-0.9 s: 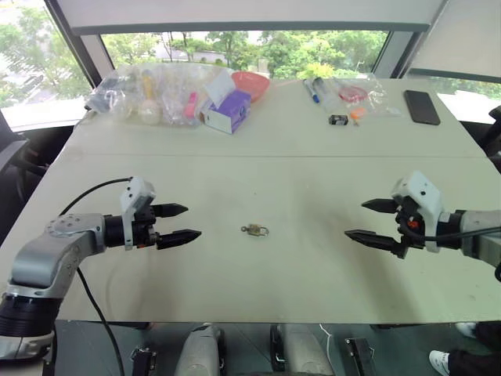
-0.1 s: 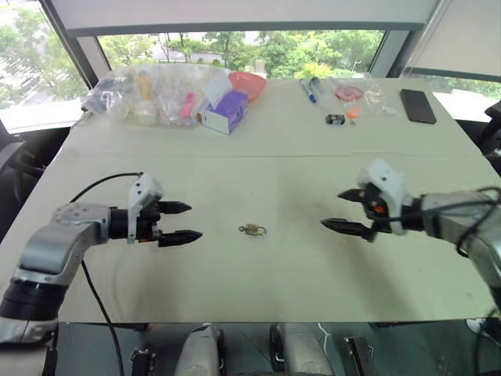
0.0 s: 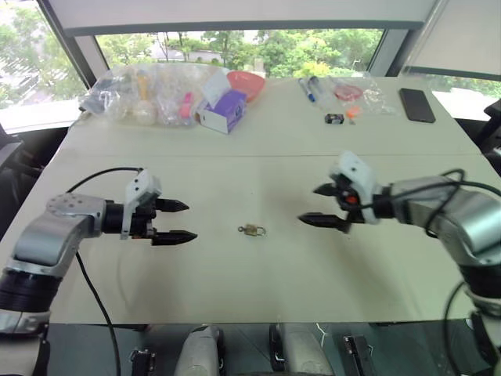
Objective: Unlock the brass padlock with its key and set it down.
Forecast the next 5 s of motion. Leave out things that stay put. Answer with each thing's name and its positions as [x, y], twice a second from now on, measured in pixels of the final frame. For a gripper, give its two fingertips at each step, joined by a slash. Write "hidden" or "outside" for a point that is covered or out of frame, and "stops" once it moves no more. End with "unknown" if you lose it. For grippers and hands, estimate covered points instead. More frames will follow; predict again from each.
brass padlock: [254, 230] [261, 230] [259, 230] [264, 229] [271, 168] [267, 160] [266, 160] [266, 160] [268, 164] stops
small metal key: [242, 229] [249, 227] [247, 227] [252, 226] [258, 170] [254, 161] [253, 161] [253, 161] hidden [258, 169] [258, 165]
left gripper: [189, 208]/[198, 235] [185, 204]/[192, 233] [188, 204]/[197, 232] [190, 192]/[201, 215] [233, 162]/[241, 177] [253, 159]/[255, 164] [254, 158]/[257, 166] [256, 160]/[257, 163] [259, 163]/[260, 165] [254, 163]/[257, 175] [263, 158]/[265, 169]
right gripper: [312, 191]/[297, 218] [271, 204]/[258, 229] [262, 213]/[253, 237] [265, 223]/[261, 233] [266, 161]/[265, 174] [262, 152]/[262, 165] [261, 152]/[261, 166] [261, 152]/[261, 166] [264, 156]/[263, 170] stops

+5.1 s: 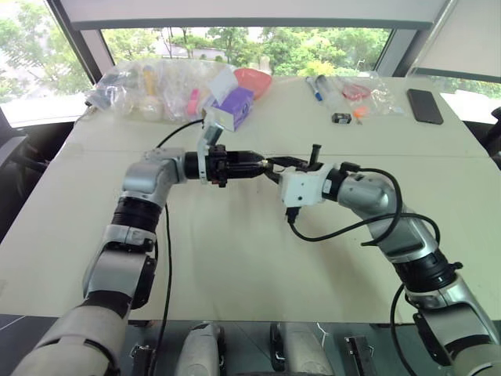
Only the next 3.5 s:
brass padlock: [269, 166] [268, 165] [265, 165] [268, 162] [267, 164] [272, 166] [278, 170] [287, 182]
left gripper: [265, 157]/[267, 168] [267, 159]/[270, 166] [264, 161]/[265, 166] [268, 157]/[268, 164] [267, 157]/[268, 164] [272, 158]/[273, 165] [276, 160]/[278, 166] [286, 172]/[288, 177]
right gripper: [265, 159]/[265, 172] [277, 150]/[269, 176] [290, 139]/[275, 180] [293, 148]/[268, 167] [280, 161]/[279, 164] [302, 174]/[297, 181] [332, 189]/[323, 200] [347, 195]/[327, 217]

